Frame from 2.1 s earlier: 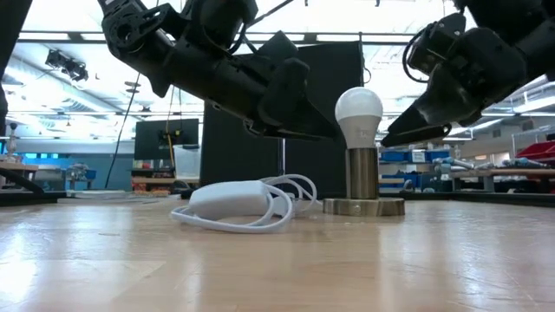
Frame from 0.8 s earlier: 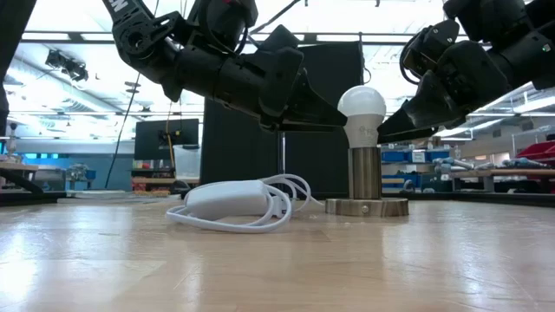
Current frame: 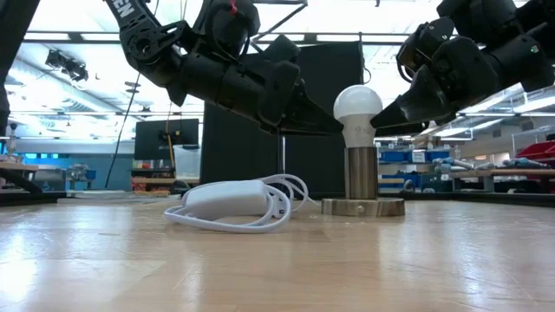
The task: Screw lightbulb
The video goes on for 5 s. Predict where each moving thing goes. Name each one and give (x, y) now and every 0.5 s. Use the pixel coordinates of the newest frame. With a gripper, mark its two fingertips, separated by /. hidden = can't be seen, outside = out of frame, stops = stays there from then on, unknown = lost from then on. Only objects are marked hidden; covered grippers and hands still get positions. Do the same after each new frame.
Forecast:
white power cord with adapter: (239, 203) (239, 203) (239, 203) (247, 202) (258, 201) (258, 199) (258, 198) (258, 198) (258, 198) (258, 198) (263, 199)
robot's left gripper: (331, 129)/(341, 125) (335, 133)/(345, 128) (336, 129)/(348, 124) (333, 133)/(346, 130) (322, 139)/(338, 139) (315, 146)/(329, 149) (294, 147)/(303, 152) (269, 125)/(274, 120) (285, 156)/(294, 148) (311, 169)/(324, 164) (318, 180)/(334, 175)
robot's right gripper: (372, 122)/(364, 132) (374, 125)/(367, 135) (375, 124)/(368, 134) (380, 118)/(371, 131) (398, 109)/(382, 125) (400, 126)/(387, 141) (406, 135)/(398, 149) (410, 94)/(401, 114) (412, 106)/(405, 122) (416, 65)/(408, 80) (421, 73)/(412, 86)

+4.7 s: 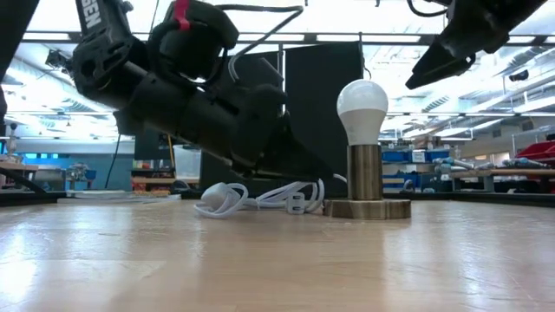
white light bulb: (362, 111) (370, 110) (376, 110) (378, 110) (378, 110) (383, 111) stops
metal lamp base with socket: (366, 190) (374, 190) (381, 190) (382, 190) (382, 190) (387, 190) stops
white power cord with adapter: (260, 198) (265, 200) (271, 200) (276, 198) (276, 198) (278, 199) stops
robot's left gripper: (318, 176)/(334, 171) (318, 181)/(333, 177) (337, 178)/(357, 179) (330, 152)/(345, 145) (357, 163)/(378, 158) (369, 176)/(391, 173) (370, 173)/(387, 171) (369, 178)/(390, 174) (376, 163)/(409, 160) (385, 173)/(416, 173) (387, 176)/(408, 175)
robot's right gripper: (416, 73)/(409, 85) (416, 69)/(406, 81) (410, 57)/(401, 72) (410, 62)/(401, 75) (411, 52)/(401, 66) (407, 50)/(398, 65) (404, 50)/(396, 65) (426, 51)/(413, 66) (424, 50)/(411, 66) (419, 46)/(408, 62) (419, 45)/(407, 62)

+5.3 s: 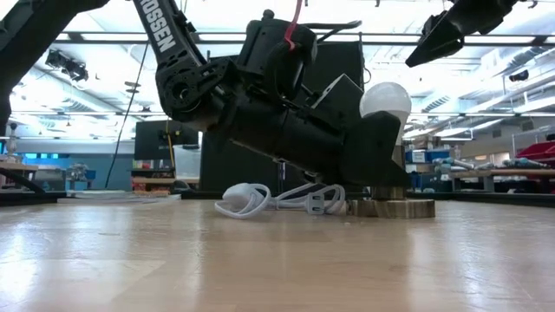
white light bulb: (385, 113) (385, 113) (385, 113) (384, 113) (381, 113) (379, 114) (373, 114) (376, 114) (380, 113) (385, 113) (408, 100)
metal lamp base with socket: (389, 189) (389, 189) (389, 189) (389, 189) (388, 189) (388, 189) (383, 188) (384, 188) (387, 189) (389, 189) (413, 191)
robot's left gripper: (387, 176)/(408, 175) (387, 176)/(408, 176) (387, 177)/(408, 177) (387, 177)/(407, 177) (387, 178)/(407, 178) (384, 180)/(405, 179) (378, 180)/(399, 179) (372, 182)/(394, 180) (375, 182)/(397, 181) (388, 183)/(408, 183) (416, 184)/(432, 182)
robot's right gripper: (425, 48)/(409, 63) (418, 96)/(395, 101) (394, 132)/(377, 133) (383, 128)/(371, 139) (378, 124)/(370, 132) (374, 128)/(368, 136) (364, 128)/(367, 135) (348, 128)/(364, 135) (359, 127)/(371, 136) (405, 137)/(393, 145) (432, 110)/(388, 132)

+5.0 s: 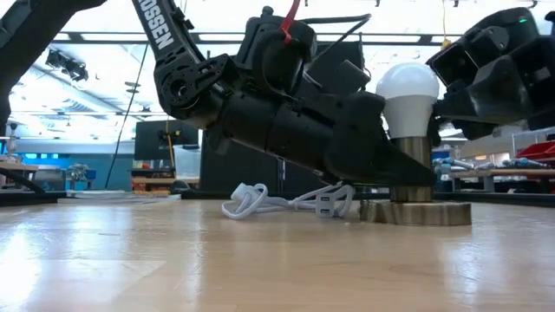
white light bulb: (408, 100) (408, 84) (409, 86) (409, 87) (403, 94) (394, 106) (384, 114) (374, 115) (372, 114) (388, 103) (403, 93)
metal lamp base with socket: (413, 191) (418, 179) (418, 180) (418, 180) (415, 183) (404, 188) (386, 189) (377, 189) (377, 188) (393, 186) (409, 183)
white power cord with adapter: (288, 201) (293, 201) (293, 201) (293, 200) (293, 200) (288, 200) (278, 199) (271, 199) (271, 199) (283, 199) (295, 199)
robot's left gripper: (416, 184)/(432, 182) (429, 172)/(430, 160) (427, 172)/(430, 163) (425, 174)/(430, 166) (421, 177)/(429, 171) (400, 180)/(416, 179) (378, 181)/(398, 182) (368, 181)/(389, 183) (367, 181)/(388, 183) (390, 184)/(408, 186) (422, 177)/(425, 171)
robot's right gripper: (432, 110)/(388, 132) (437, 97)/(379, 122) (425, 100)/(374, 123) (416, 102)/(380, 117) (406, 111)/(378, 124) (390, 125)/(375, 135) (367, 136)/(367, 145) (353, 137)/(364, 146) (349, 132)/(364, 145) (408, 121)/(395, 142) (439, 114)/(398, 133)

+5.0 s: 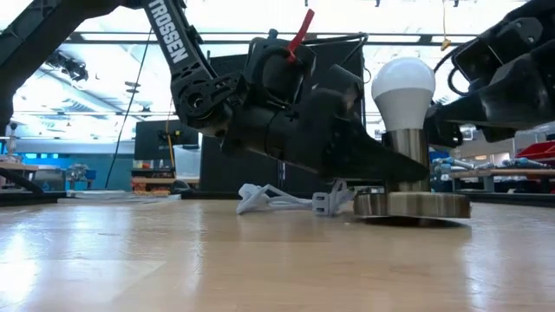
white light bulb: (403, 93) (403, 82) (403, 81) (401, 86) (400, 97) (399, 94) (388, 80) (385, 72) (389, 68) (401, 55) (392, 49)
metal lamp base with socket: (409, 183) (414, 178) (415, 176) (416, 178) (413, 184) (407, 179) (393, 159) (385, 151) (386, 150) (400, 146) (395, 137)
white power cord with adapter: (295, 199) (295, 199) (295, 199) (295, 198) (295, 198) (293, 198) (293, 198) (297, 198) (305, 198) (330, 197) (347, 196)
robot's left gripper: (422, 177)/(425, 171) (427, 167)/(424, 157) (428, 166)/(426, 155) (421, 176)/(427, 170) (408, 179)/(423, 178) (406, 170)/(421, 167) (392, 145)/(409, 142) (377, 136)/(397, 136) (386, 139)/(405, 138) (418, 139)/(428, 133) (418, 127)/(417, 115)
robot's right gripper: (439, 114)/(398, 133) (418, 99)/(367, 121) (401, 103)/(369, 118) (392, 119)/(373, 131) (391, 129)/(382, 138) (388, 120)/(381, 131) (376, 94)/(375, 105) (356, 93)/(364, 101) (360, 82)/(368, 100) (421, 72)/(396, 91) (417, 81)/(390, 102)

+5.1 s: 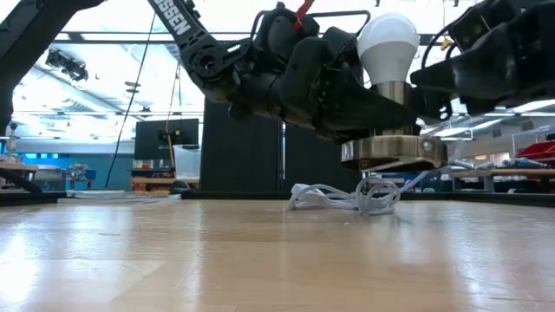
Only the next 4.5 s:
white light bulb: (388, 48) (384, 44) (384, 49) (383, 58) (382, 67) (380, 76) (379, 79) (380, 84) (379, 95) (372, 102)
metal lamp base with socket: (393, 135) (391, 130) (390, 133) (383, 139) (373, 144) (363, 150) (358, 153) (357, 158) (361, 166) (366, 172)
white power cord with adapter: (349, 196) (356, 194) (360, 194) (361, 194) (363, 194) (366, 193) (369, 194) (373, 195) stops
robot's left gripper: (416, 124)/(413, 112) (415, 115)/(410, 100) (414, 120)/(410, 105) (410, 134)/(410, 119) (396, 152)/(405, 145) (388, 152)/(400, 149) (378, 150)/(393, 150) (385, 153)/(399, 152) (377, 159)/(395, 159) (367, 168)/(388, 170)
robot's right gripper: (411, 78)/(383, 99) (397, 60)/(367, 86) (384, 58)/(359, 84) (375, 78)/(363, 92) (373, 93)/(369, 105) (364, 95)/(367, 107) (356, 96)/(363, 107) (377, 83)/(375, 110) (407, 85)/(396, 110) (424, 93)/(409, 117)

